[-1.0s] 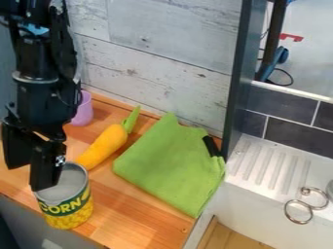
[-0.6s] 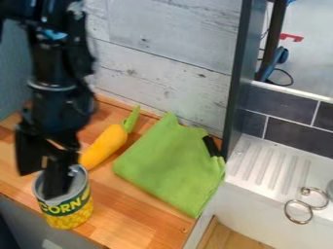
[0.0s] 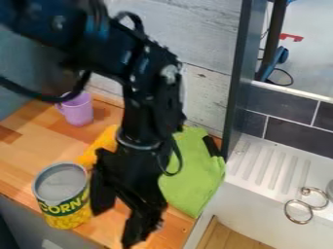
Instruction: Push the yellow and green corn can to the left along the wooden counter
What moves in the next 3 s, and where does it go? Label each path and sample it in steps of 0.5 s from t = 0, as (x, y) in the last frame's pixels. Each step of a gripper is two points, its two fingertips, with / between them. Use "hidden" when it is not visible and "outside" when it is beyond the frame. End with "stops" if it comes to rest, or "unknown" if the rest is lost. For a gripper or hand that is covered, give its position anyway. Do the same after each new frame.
yellow and green corn can: (63, 195) (63, 195) (54, 192) (20, 177) (14, 173) (7, 169) (1, 164)
black robot gripper: (102, 212)/(133, 244) (99, 220)/(130, 247) (72, 215)/(103, 240) (37, 196)/(65, 215) (25, 186)/(54, 205) (14, 175)/(43, 195) (2, 165)/(31, 186)

